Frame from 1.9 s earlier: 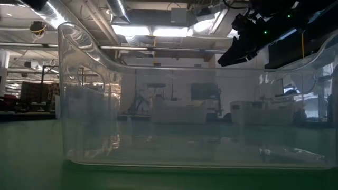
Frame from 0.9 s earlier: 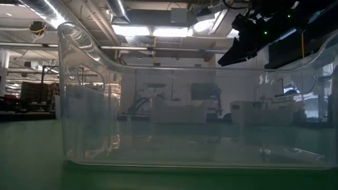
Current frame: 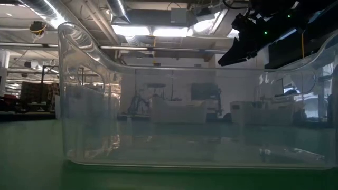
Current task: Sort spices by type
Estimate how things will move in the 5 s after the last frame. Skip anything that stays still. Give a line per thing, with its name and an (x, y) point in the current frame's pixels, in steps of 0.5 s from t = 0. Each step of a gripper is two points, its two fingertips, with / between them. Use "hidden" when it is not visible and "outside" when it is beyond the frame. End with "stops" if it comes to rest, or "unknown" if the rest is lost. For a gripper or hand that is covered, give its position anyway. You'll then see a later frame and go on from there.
small spice jar: (82, 112) (82, 112) (82, 112) (82, 112) (82, 112) (82, 112) (82, 112) (87, 108) (124, 79) (161, 63) (171, 84)
robot's left gripper: outside outside outside (63, 97)/(58, 102) (79, 79)/(80, 80) (82, 100)/(86, 100) (79, 112)/(83, 114) (87, 108)/(88, 109) (133, 64)/(137, 63) (158, 62)/(163, 61) (171, 77)/(176, 76)

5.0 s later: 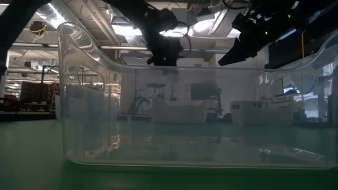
small spice jar: (171, 84) (172, 105) (171, 109) (171, 111) stops
robot's left gripper: (171, 77)/(176, 76) (171, 102)/(176, 102) (169, 108)/(175, 108) (167, 108)/(173, 109) (167, 102)/(174, 103) (166, 66)/(172, 65) (140, 52)/(144, 49) (120, 56)/(118, 52) (125, 34)/(115, 23) (27, 14)/outside outside
robot's right gripper: (219, 63)/(221, 64) (216, 73)/(218, 73) (214, 75)/(216, 75) (214, 75)/(216, 75) (214, 75)/(216, 75) stops

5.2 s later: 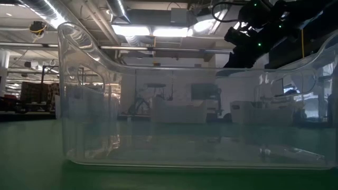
green herb jar with black lid and blue label: hidden hidden hidden hidden hidden hidden (59, 5) (114, 16) (147, 33) (140, 72) (134, 88)
robot's left gripper: outside outside outside outside outside outside (14, 27)/outside outside (143, 29)/(139, 13) (135, 61)/(131, 50) (143, 61)/(142, 48)

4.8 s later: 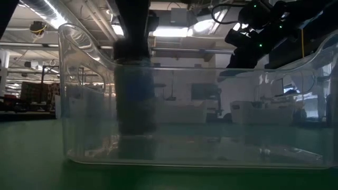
dark spice jar with brownish lid: hidden hidden hidden hidden hidden hidden hidden hidden (302, 115) (293, 114) (278, 114)
robot's left gripper: (138, 62)/(136, 50) (142, 55)/(141, 40) (137, 16)/(134, 6) (147, 43)/(148, 29) (149, 41)/(153, 27) (144, 25)/(147, 8) (145, 26)/(148, 9) (145, 25)/(148, 8) (146, 27)/(150, 10) (147, 27)/(151, 10) (147, 29)/(151, 13)
robot's right gripper: (218, 80)/(219, 79) (217, 80)/(219, 79) (241, 56)/(241, 63) (276, 41)/(274, 50) (328, 49)/(324, 59) outside outside outside (305, 69)/(305, 73) (300, 103)/(301, 99) (297, 124)/(298, 121)

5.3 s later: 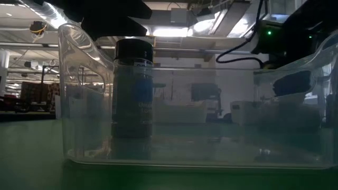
dark spice jar with brownish lid: (269, 113) (241, 105) (218, 100) (207, 100) (203, 100) (201, 101) stops
robot's left gripper: (146, 31)/(151, 16) (147, 31)/(152, 15) (153, 37)/(161, 21) (167, 73)/(178, 67) (174, 90)/(184, 88) (175, 91)/(184, 89) (170, 70)/(178, 64) (183, 57)/(192, 48) (201, 3)/outside (199, 40)/(210, 30) (196, 72)/(208, 69)
robot's right gripper: (282, 123)/(283, 123) (226, 93)/(229, 98) (207, 94)/(210, 98) (199, 100)/(201, 102) (194, 100)/(194, 102) (191, 104)/(192, 105) (195, 106)/(197, 108) (211, 96)/(210, 97) (216, 97)/(213, 97) stops

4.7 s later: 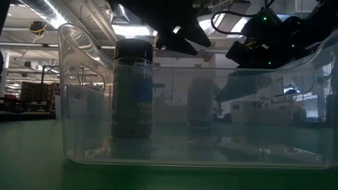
dark spice jar with brownish lid: (200, 102) (201, 102) (202, 102) (201, 102) (201, 102) (202, 102) (178, 111) (158, 114) (162, 114) (181, 115) (184, 116)
robot's left gripper: (197, 53)/(208, 46) (198, 80)/(211, 77) (200, 79)/(213, 76) (199, 65)/(212, 60) (196, 79)/(208, 75) (201, 84)/(213, 81) (196, 91)/(208, 89) (187, 74)/(200, 66) (140, 76)/(159, 65) (164, 109)/(187, 97) (175, 134)/(197, 127)
robot's right gripper: (218, 99)/(215, 100) (218, 99)/(215, 99) (217, 98)/(215, 99) (218, 99)/(215, 99) (217, 99)/(215, 98) (216, 98)/(214, 98) (215, 97)/(214, 97) (215, 97)/(213, 97) (215, 97)/(213, 97) (215, 96)/(213, 96) (211, 94)/(208, 97)

